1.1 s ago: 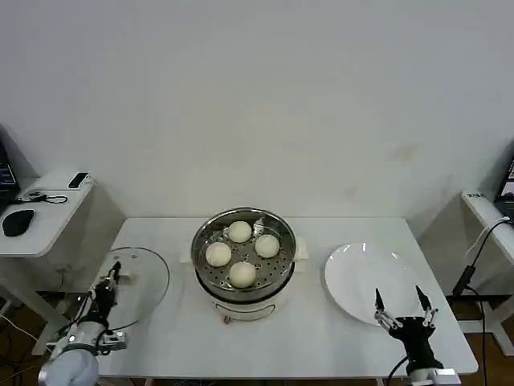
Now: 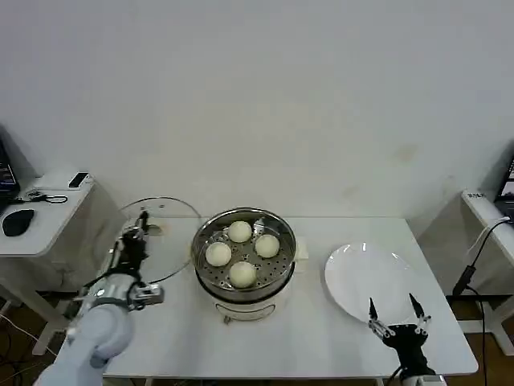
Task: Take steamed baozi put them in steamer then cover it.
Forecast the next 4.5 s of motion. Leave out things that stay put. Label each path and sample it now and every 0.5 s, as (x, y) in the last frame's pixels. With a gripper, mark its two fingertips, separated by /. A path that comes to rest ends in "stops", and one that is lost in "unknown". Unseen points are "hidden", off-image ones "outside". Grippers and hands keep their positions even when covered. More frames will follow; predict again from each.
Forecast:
glass lid with cream handle: (153, 241) (195, 230) (227, 235) (239, 246) (241, 248) stops
left gripper: (145, 211)/(147, 218) (193, 201)/(195, 208) (226, 205)/(228, 212) (239, 212)/(241, 219) (242, 216)/(244, 222) (244, 220)/(247, 224) (240, 213)/(242, 231) (206, 220)/(218, 239) (152, 235)/(181, 248) (120, 244)/(159, 253)
right gripper: (370, 298)/(410, 293) (358, 298)/(396, 293) (350, 301)/(386, 295) (345, 303)/(381, 297) (343, 304)/(379, 297) (341, 305)/(377, 298) (340, 305)/(376, 299) (338, 306)/(373, 299) (334, 306)/(369, 299) (333, 306)/(367, 299)

